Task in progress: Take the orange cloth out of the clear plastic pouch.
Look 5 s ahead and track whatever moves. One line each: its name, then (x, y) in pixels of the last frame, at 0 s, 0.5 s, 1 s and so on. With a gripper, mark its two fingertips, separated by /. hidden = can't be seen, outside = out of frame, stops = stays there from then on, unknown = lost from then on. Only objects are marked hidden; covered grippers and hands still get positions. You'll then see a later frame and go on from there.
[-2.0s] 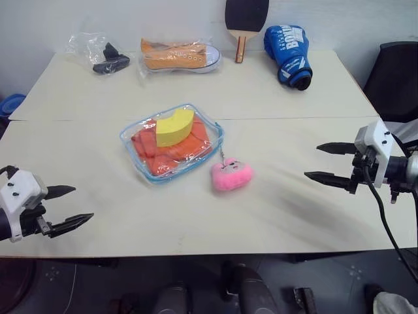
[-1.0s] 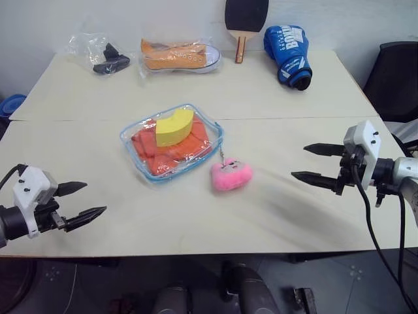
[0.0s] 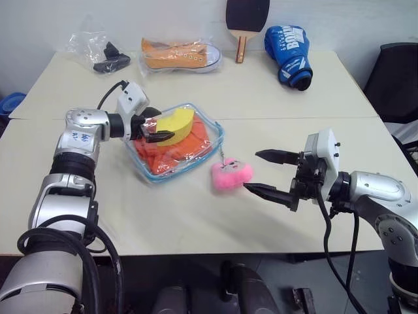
yellow curved foam block: (175, 128) (177, 127) (128, 143) (54, 171) (37, 177) (36, 179) (35, 180) (35, 180) (35, 180) (35, 180) hidden
clear plastic pouch with blue trim: (172, 143) (172, 143) (170, 141) (166, 139) (162, 139) (161, 139) (160, 139) (168, 147) (176, 154) (179, 159) (177, 159)
orange cloth: (170, 144) (170, 144) (168, 142) (165, 139) (161, 139) (160, 139) (159, 139) (168, 146) (178, 153) (181, 158) (179, 158)
pink plush keychain: (231, 175) (231, 175) (230, 172) (229, 168) (226, 166) (224, 166) (223, 166) (232, 174) (241, 183) (244, 189) (241, 189)
left gripper: (161, 113)/(175, 134) (169, 121)/(177, 138) (126, 140)/(134, 153) (57, 169)/(69, 177) (66, 172)/(80, 182) (110, 166)/(125, 179) (150, 163)/(163, 174) (149, 168)/(158, 177) (149, 174)/(153, 179) (149, 178)/(149, 189) (153, 177)/(154, 197)
right gripper: (255, 154)/(243, 184) (259, 155)/(246, 186) (247, 153)/(236, 186) (226, 152)/(221, 188) (229, 154)/(224, 189) (241, 155)/(233, 189) (251, 156)/(240, 189) (251, 156)/(241, 190) (250, 157)/(241, 191) (251, 161)/(242, 192) (249, 176)/(243, 193)

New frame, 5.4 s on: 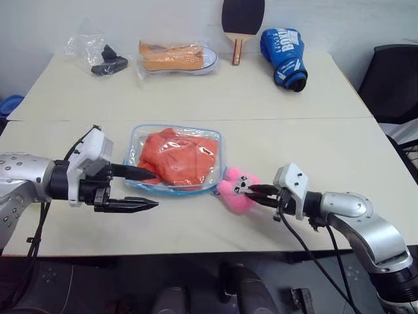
clear plastic pouch with blue trim: (176, 160) (176, 159) (177, 158) (177, 158) (178, 158) (177, 157) (176, 156) (174, 155) (174, 154) (182, 157) (202, 162)
orange cloth: (178, 158) (178, 158) (178, 157) (179, 156) (180, 156) (179, 155) (178, 155) (177, 153) (176, 153) (184, 156) (203, 162)
pink plush keychain: (238, 190) (229, 195) (217, 202) (204, 209) (204, 209) (198, 206) (195, 204) (194, 203) (196, 203) (177, 193) (127, 168)
left gripper: (157, 177)/(159, 203) (171, 179)/(171, 206) (185, 181)/(185, 208) (200, 183)/(199, 210) (212, 198)/(203, 221) (201, 200)/(197, 210) (196, 198)/(194, 206) (196, 196)/(194, 204) (197, 196)/(196, 205) (177, 187)/(176, 194) (125, 161)/(125, 165)
right gripper: (248, 188)/(244, 194) (236, 188)/(235, 199) (222, 187)/(222, 207) (208, 185)/(210, 216) (243, 162)/(240, 194) (242, 160)/(238, 190) (221, 163)/(220, 185) (212, 176)/(213, 182) (209, 176)/(211, 180) (217, 178)/(220, 182) (241, 186)/(244, 190)

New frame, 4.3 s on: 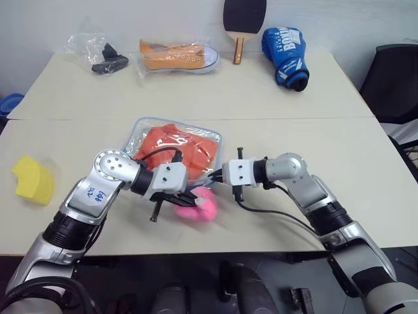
clear plastic pouch with blue trim: (174, 154) (194, 160) (206, 165) (206, 169) (206, 169) (209, 168) (212, 167) (220, 160) (229, 153) (232, 152) (233, 152)
orange cloth: (176, 153) (195, 159) (207, 164) (208, 167) (208, 167) (210, 166) (213, 166) (220, 159) (228, 153) stops
pink plush keychain: (197, 203) (147, 178) (121, 170) (126, 183) (127, 184) (133, 184) (135, 184) (146, 182) (159, 179) (164, 179) (166, 179)
left gripper: (198, 198)/(197, 206) (146, 171)/(145, 177) (118, 162)/(120, 167) (115, 172)/(124, 184) (124, 165)/(134, 192) (167, 158)/(165, 192) (182, 169)/(177, 191) (198, 167)/(195, 177) (215, 161)/(215, 164) (219, 164)/(219, 167) (220, 166)/(220, 169)
right gripper: (208, 175)/(211, 179) (232, 183)/(234, 187) (248, 188)/(250, 191) (250, 184)/(253, 200) (254, 177)/(254, 212) (258, 179)/(251, 215) (258, 185)/(248, 220) (252, 176)/(238, 207) (246, 167)/(227, 192) (242, 162)/(224, 179) (240, 164)/(226, 174)

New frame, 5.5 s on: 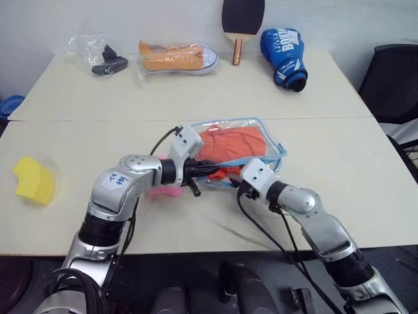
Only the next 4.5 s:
clear plastic pouch with blue trim: (232, 152) (232, 151) (232, 151) (233, 150) (235, 151) (239, 151) (231, 143) (207, 125) (204, 127) (201, 129)
orange cloth: (230, 152) (230, 152) (230, 151) (231, 151) (237, 155) (250, 171) (262, 187) (327, 179) (330, 168) (327, 167)
pink plush keychain: (165, 179) (167, 180) (168, 180) (169, 180) (174, 180) (177, 178) (167, 170) (150, 166) (147, 164) (147, 163)
left gripper: (220, 167)/(220, 169) (222, 163)/(222, 165) (221, 159)/(221, 162) (221, 157)/(221, 159) (222, 156)/(222, 158) (219, 156)/(219, 159) (201, 146)/(201, 149) (182, 140)/(182, 143) (188, 146)/(193, 160) (147, 135)/(158, 159)
right gripper: (239, 167)/(229, 179) (233, 160)/(222, 167) (227, 157)/(219, 162) (223, 157)/(220, 160) (230, 166)/(227, 168) (247, 183)/(245, 186) (277, 194)/(276, 198) (335, 194)/(334, 197) (343, 173)/(331, 187) (396, 189)/(371, 204)

